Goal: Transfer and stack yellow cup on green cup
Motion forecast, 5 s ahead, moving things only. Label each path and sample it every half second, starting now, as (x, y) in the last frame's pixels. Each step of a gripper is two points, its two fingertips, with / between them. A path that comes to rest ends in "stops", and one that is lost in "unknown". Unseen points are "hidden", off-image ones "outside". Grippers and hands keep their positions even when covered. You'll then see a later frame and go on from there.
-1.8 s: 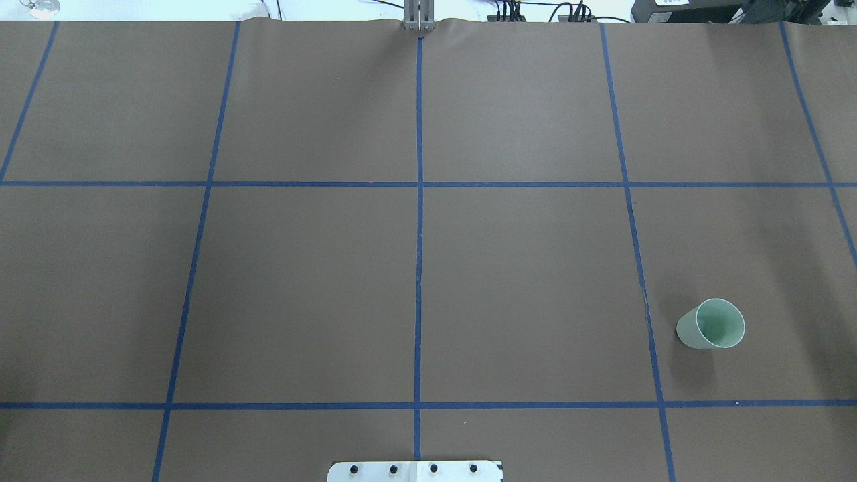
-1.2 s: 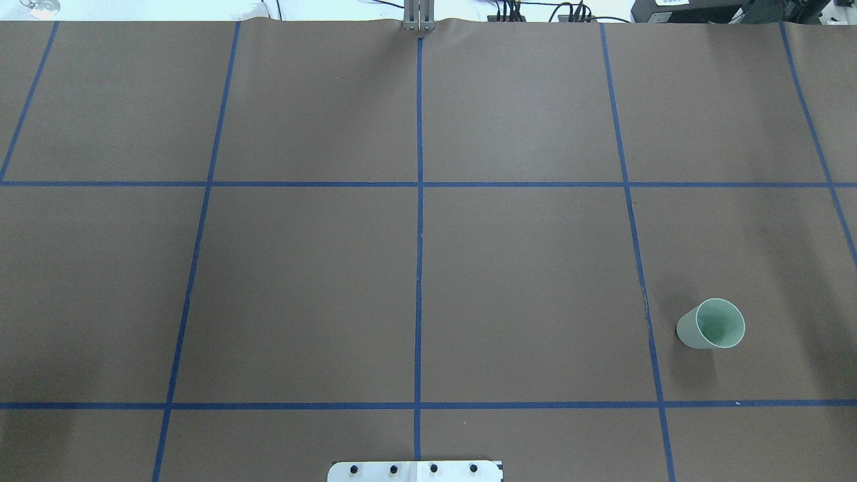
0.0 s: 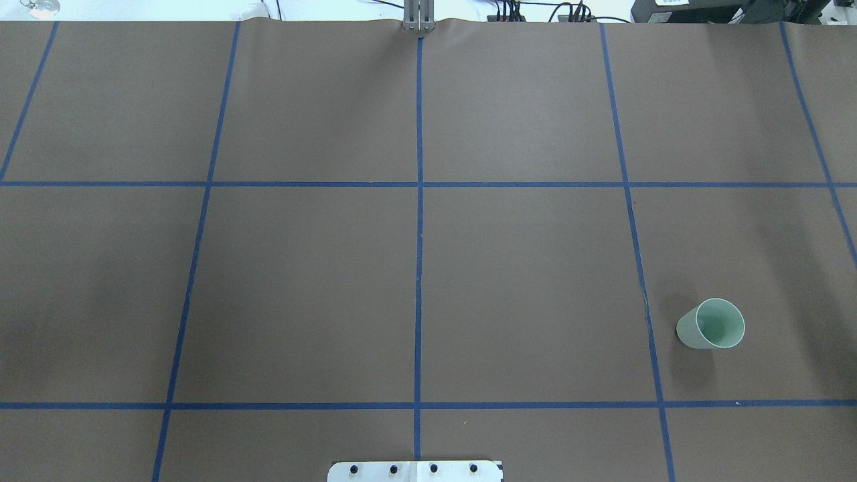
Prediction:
yellow cup: hidden hidden hidden (50, 112) (117, 90) (206, 95) (264, 134) (314, 168) (355, 202) (392, 237) (425, 256)
robot's left gripper: outside outside outside outside/(33, 126) (97, 89)/(146, 79) (195, 94)/(237, 98) (254, 130)/(286, 149) (300, 157)/(326, 180) (355, 202)/(378, 230) (391, 237)/(411, 269) (415, 248)/(434, 281)
robot's right gripper: outside outside outside outside outside outside (759, 141)/(806, 145) (660, 131)/(706, 134) (557, 144)/(599, 143) (481, 165)/(525, 163) (447, 193)/(491, 189)

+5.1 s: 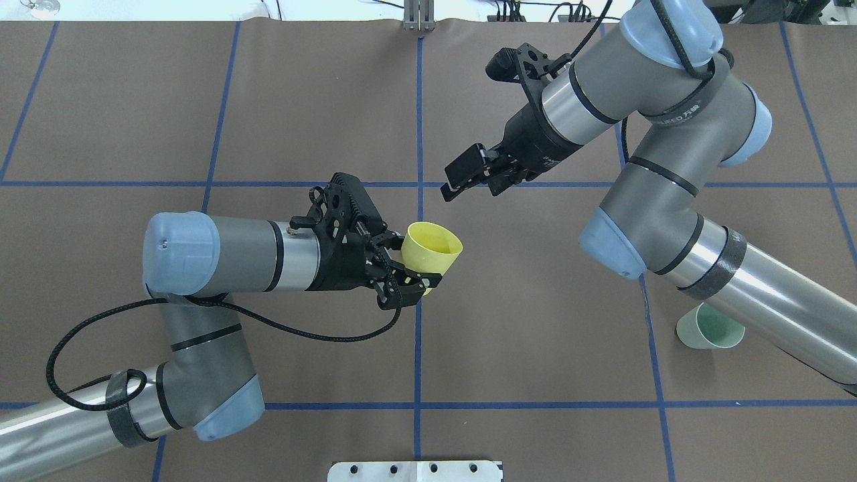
yellow cup: (430, 256) (437, 253) (435, 250) (436, 247) (441, 244) (445, 242) (446, 242) (448, 243) (450, 243) (452, 244) (467, 229)
robot's left gripper: (418, 247)/(438, 280) (429, 244)/(448, 277) (427, 242)/(443, 275) (430, 239)/(445, 272) (437, 233)/(453, 266) (438, 232)/(455, 266) (440, 232)/(456, 265) (439, 231)/(456, 264) (439, 231)/(455, 264) (431, 225)/(454, 269) (429, 224)/(453, 266)
robot's right gripper: (446, 196)/(489, 191) (442, 206)/(484, 200) (444, 209)/(486, 206) (445, 215)/(485, 212) (444, 227)/(481, 224) (450, 235)/(475, 233) (453, 239)/(468, 238) (458, 240)/(466, 239) (466, 242)/(469, 242) (466, 242)/(469, 242) (478, 232)/(480, 232)

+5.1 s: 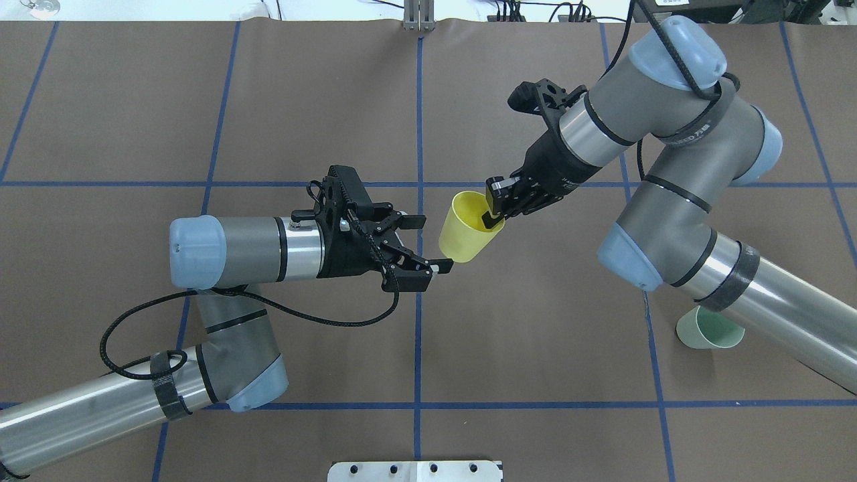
yellow cup: (470, 226) (537, 163) (601, 150) (666, 177) (722, 240) (732, 269) (735, 292) (733, 299) (730, 301) (729, 303) (721, 319)
robot's left gripper: (428, 224)/(452, 265) (375, 197)/(402, 231) (234, 108)/(269, 131) (155, 79)/(198, 101) (112, 82)/(157, 106) (107, 87)/(152, 111) stops
robot's right gripper: (485, 225)/(487, 225) (554, 164)/(556, 164) (616, 145)/(618, 145) (681, 173)/(684, 172) (742, 236)/(745, 236) (750, 276)/(753, 275) (753, 288)/(755, 288) (751, 295)/(753, 294) (748, 296)/(750, 296) (746, 298)/(748, 297) (735, 298)/(757, 295)

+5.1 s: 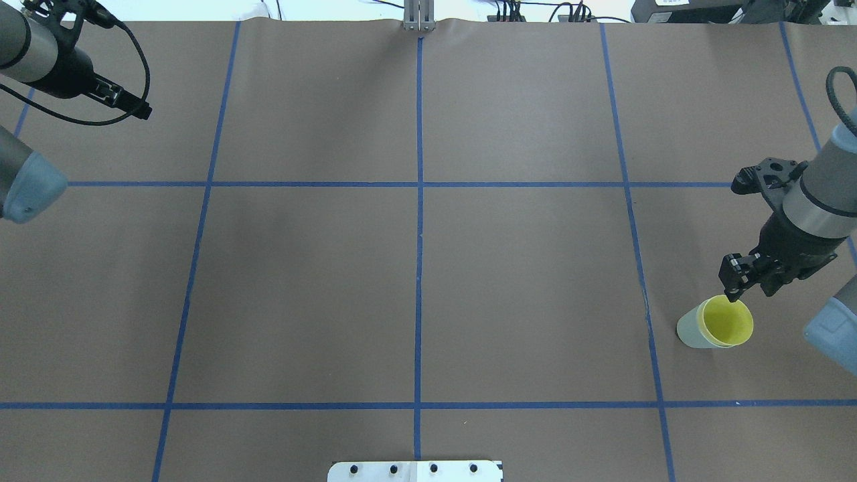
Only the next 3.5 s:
robot's left gripper: (105, 92)/(150, 115) (59, 92)/(107, 115) outside outside outside outside outside outside
robot's right gripper: (731, 298)/(761, 293) (739, 265)/(798, 258) (808, 211)/outside (855, 193)/outside outside outside outside outside

